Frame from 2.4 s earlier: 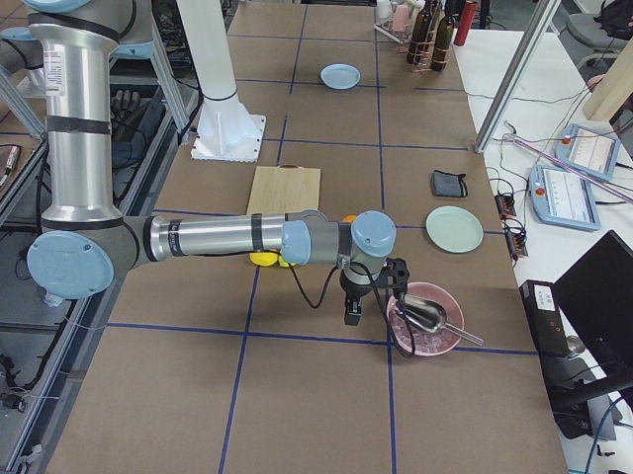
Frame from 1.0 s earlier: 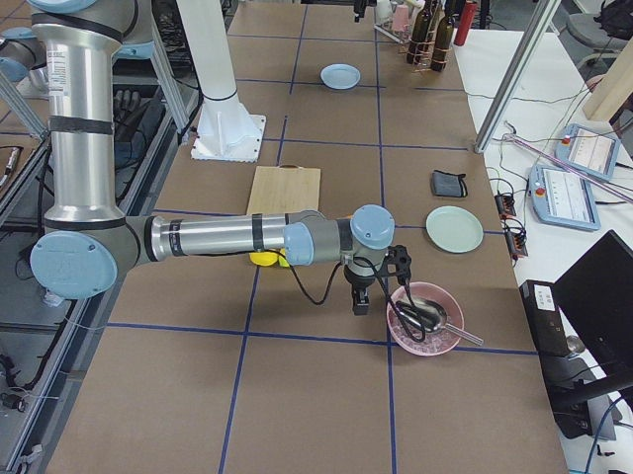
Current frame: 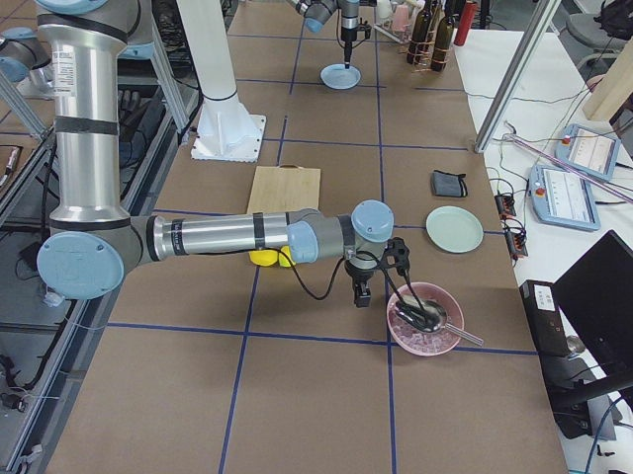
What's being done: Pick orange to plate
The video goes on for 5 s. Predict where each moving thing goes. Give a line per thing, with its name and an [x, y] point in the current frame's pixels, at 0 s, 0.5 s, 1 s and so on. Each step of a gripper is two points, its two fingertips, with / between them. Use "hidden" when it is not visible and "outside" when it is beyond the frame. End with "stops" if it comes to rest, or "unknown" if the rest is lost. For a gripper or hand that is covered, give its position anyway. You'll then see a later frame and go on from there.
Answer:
light blue plate: [340, 76] [340, 76] [343, 92] [346, 110] [349, 129] [348, 140] stops
robot's left gripper: [343, 65]/[342, 72] [341, 70]/[341, 73] [343, 72]/[343, 72] [355, 92]/[355, 93] [344, 120]/[344, 120] [342, 129]/[342, 129] [342, 129]/[343, 131] [343, 120]/[347, 126] stops
robot's right gripper: [352, 270]/[358, 301] [351, 270]/[356, 301] [351, 270]/[356, 301] [351, 268]/[356, 299] [351, 263]/[356, 293] [349, 256]/[356, 285] [357, 229]/[362, 256] [364, 206]/[365, 229] [357, 208]/[358, 230] [352, 212]/[353, 233] [350, 216]/[352, 237]

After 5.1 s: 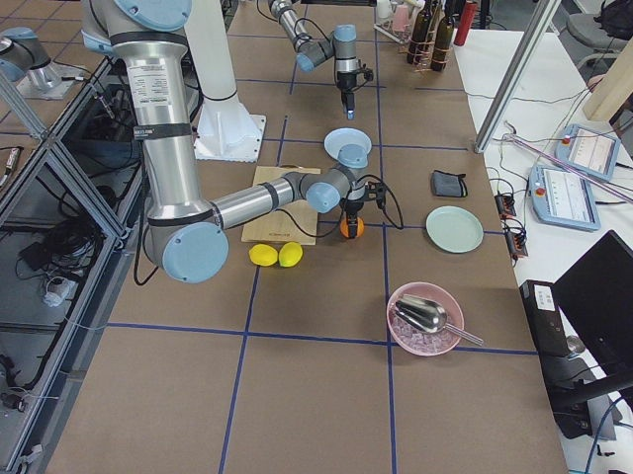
orange fruit: [352, 226] [353, 222] [353, 206] [350, 163] [348, 136] [348, 138] stops
robot's left gripper: [344, 116]/[347, 121] [344, 114]/[348, 120] [345, 105]/[348, 109] [346, 86]/[348, 88] stops
robot's right gripper: [350, 216]/[352, 237] [353, 221]/[355, 239] [359, 190]/[359, 207] [350, 138]/[347, 154] [352, 131]/[347, 145] [355, 134]/[350, 147] [351, 137]/[346, 150] [350, 139]/[346, 152] [351, 137]/[346, 153] [352, 123]/[347, 140] [357, 122]/[354, 140]

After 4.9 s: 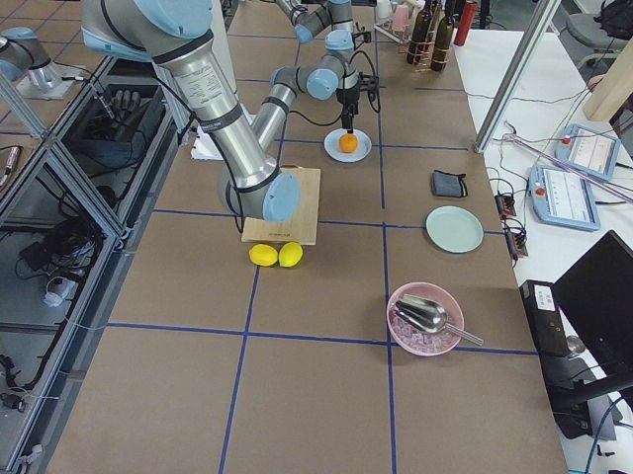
robot's left gripper: [347, 83]/[348, 86] [356, 61]/[353, 67] [369, 14]/[362, 23] outside outside outside outside outside stops
robot's right gripper: [355, 117]/[351, 135] [370, 159]/[372, 178] [386, 205]/[394, 228] [392, 260]/[403, 291] [378, 281]/[387, 315] [370, 288]/[378, 322] [364, 294]/[370, 329] [358, 298]/[362, 333] [352, 300]/[356, 336] [358, 299]/[363, 334] [360, 298]/[366, 334]

